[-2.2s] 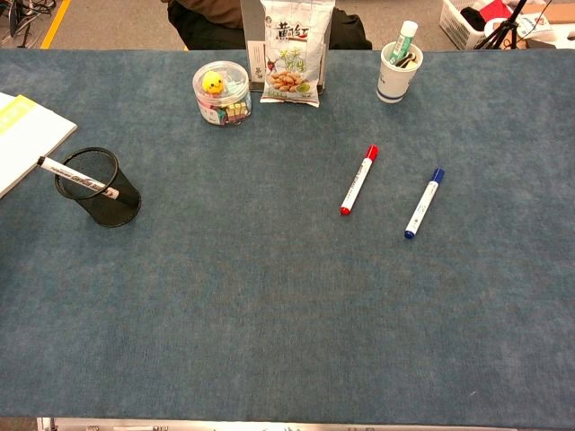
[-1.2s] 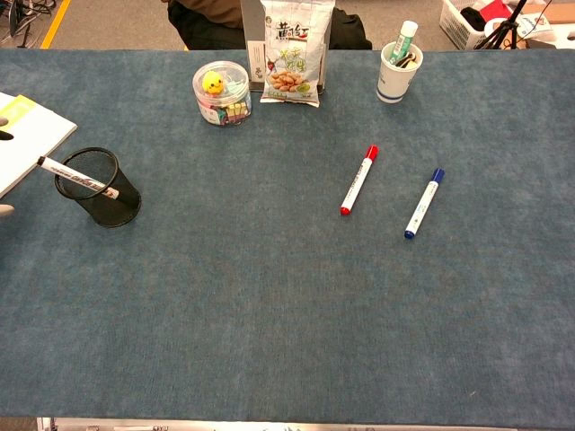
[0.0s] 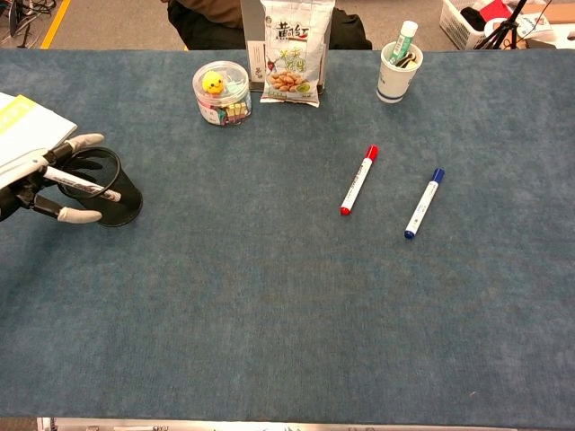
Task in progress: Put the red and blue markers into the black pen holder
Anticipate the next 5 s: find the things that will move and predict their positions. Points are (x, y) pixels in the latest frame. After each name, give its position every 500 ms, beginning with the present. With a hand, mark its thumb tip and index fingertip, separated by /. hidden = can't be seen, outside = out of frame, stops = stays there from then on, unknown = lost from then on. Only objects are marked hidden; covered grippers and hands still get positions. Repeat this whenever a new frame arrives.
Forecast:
black mesh pen holder: (101, 187) (103, 184) (102, 178) (99, 174) (90, 173) (79, 172) (71, 175) (68, 177) (66, 178) (68, 178) (86, 178)
red-capped marker: (359, 180) (359, 180) (359, 180) (359, 180) (359, 180) (359, 180) (359, 180) (359, 180) (361, 180) (364, 173) (368, 144)
black-capped marker: (86, 186) (86, 185) (84, 177) (80, 173) (71, 172) (58, 172) (50, 175) (45, 177) (43, 178) (46, 178) (65, 177)
left robot hand: (101, 215)/(102, 137) (109, 202)/(114, 140) (108, 193)/(117, 139) (105, 194)/(119, 132) (97, 196)/(113, 129) (85, 195)/(100, 128) (77, 197)/(93, 130) (73, 200)/(90, 133) (71, 201)/(88, 135) (72, 201)/(90, 135) (90, 200)/(108, 136)
right robot hand: outside outside outside (526, 169)/(499, 117) (423, 189)/(394, 158) (376, 200)/(353, 178) (357, 211)/(343, 194) (351, 210)/(340, 197) (349, 207)/(342, 197) (350, 199)/(344, 189) (353, 166)/(348, 153)

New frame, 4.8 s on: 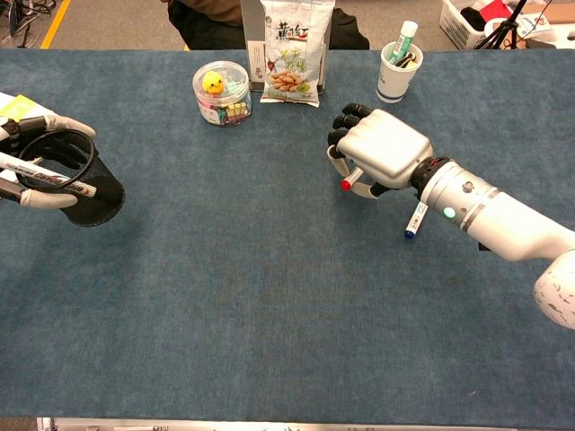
black mesh pen holder: (73, 178) (113, 180) (157, 173) (188, 170) (206, 164) (216, 151) (213, 146) (201, 148) (178, 156) (177, 160) (182, 162)
red-capped marker: (367, 161) (370, 110) (325, 75) (267, 52) (225, 57) (188, 80) (191, 99) (199, 141) (181, 157) (180, 163) (185, 164)
black-capped marker: (50, 178) (93, 177) (139, 169) (172, 166) (190, 160) (198, 145) (195, 139) (183, 144) (161, 153) (161, 158) (165, 160)
left robot hand: (76, 199)/(94, 135) (116, 200)/(137, 137) (160, 194)/(183, 132) (192, 191)/(214, 130) (211, 184)/(231, 123) (220, 170)/(239, 109) (218, 164)/(234, 103) (207, 168)/(224, 104) (184, 178)/(205, 116) (183, 183)/(205, 122) (186, 185)/(210, 124)
right robot hand: (352, 186)/(347, 175) (354, 127)/(351, 110) (315, 85)/(314, 64) (259, 52)/(260, 27) (208, 46)/(210, 20) (168, 66)/(170, 43) (172, 90)/(171, 66) (201, 96)/(203, 14) (342, 120)/(331, 88) (430, 192)/(421, 173) (439, 221)/(428, 207)

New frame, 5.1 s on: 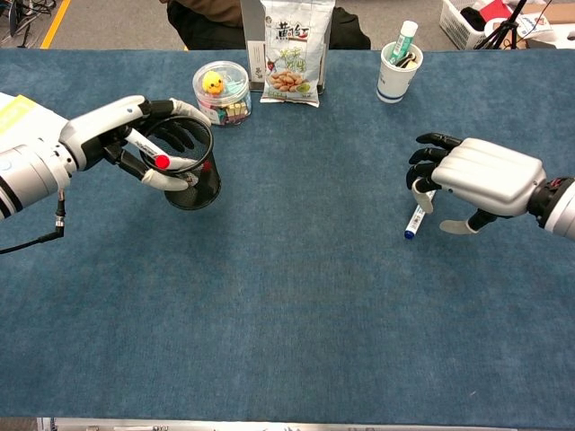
black mesh pen holder: (182, 163) (182, 163) (179, 161) (176, 159) (174, 157) (175, 155) (186, 155) (209, 158) (219, 151) (214, 146) (195, 149)
red-capped marker: (185, 164) (184, 164) (181, 163) (178, 161) (176, 159) (177, 157) (189, 157) (213, 159) (223, 152) (219, 147) (203, 151)
blue-capped marker: (424, 203) (424, 203) (424, 203) (424, 203) (426, 200) (414, 171) (357, 110) (259, 57) (210, 64) (206, 93) (212, 139)
black-capped marker: (165, 160) (164, 160) (161, 158) (158, 156) (156, 154) (156, 152) (168, 151) (191, 153) (201, 147) (196, 141) (178, 144)
left robot hand: (187, 185)/(210, 124) (186, 185)/(210, 124) (183, 184)/(207, 122) (180, 181)/(204, 120) (178, 180)/(202, 119) (179, 177)/(202, 116) (190, 178)/(214, 117) (214, 180)/(237, 119) (225, 174)/(247, 112) (220, 168)/(242, 105) (201, 171)/(225, 109)
right robot hand: (440, 225)/(429, 211) (431, 230)/(418, 215) (421, 229)/(412, 219) (416, 228)/(410, 219) (415, 224)/(409, 216) (403, 190)/(398, 179) (350, 113)/(348, 94) (254, 42)/(258, 14) (200, 41)/(201, 13) (199, 54)/(199, 16) (271, 51)/(275, 0)

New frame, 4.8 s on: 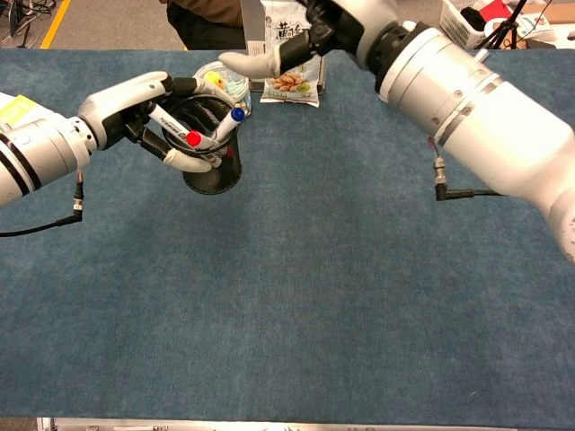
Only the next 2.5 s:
black mesh pen holder: (204, 144) (186, 161) (207, 187) (216, 197) stops
red-capped marker: (212, 145) (195, 164) (216, 191) (225, 198) (223, 204) (222, 205)
blue-capped marker: (221, 134) (204, 153) (220, 180) (223, 189) (224, 195) (225, 196)
black-capped marker: (187, 139) (171, 157) (192, 184) (204, 195) stops
left robot hand: (210, 166)/(233, 102) (192, 185)/(217, 124) (214, 207)/(234, 149) (231, 202)/(246, 143) (203, 190)/(223, 121) (114, 157)/(125, 66)
right robot hand: (219, 57)/(225, 0) (361, 45)/(363, 0) (438, 52)/(436, 0) (459, 58)/(458, 0) (490, 60)/(489, 0) outside

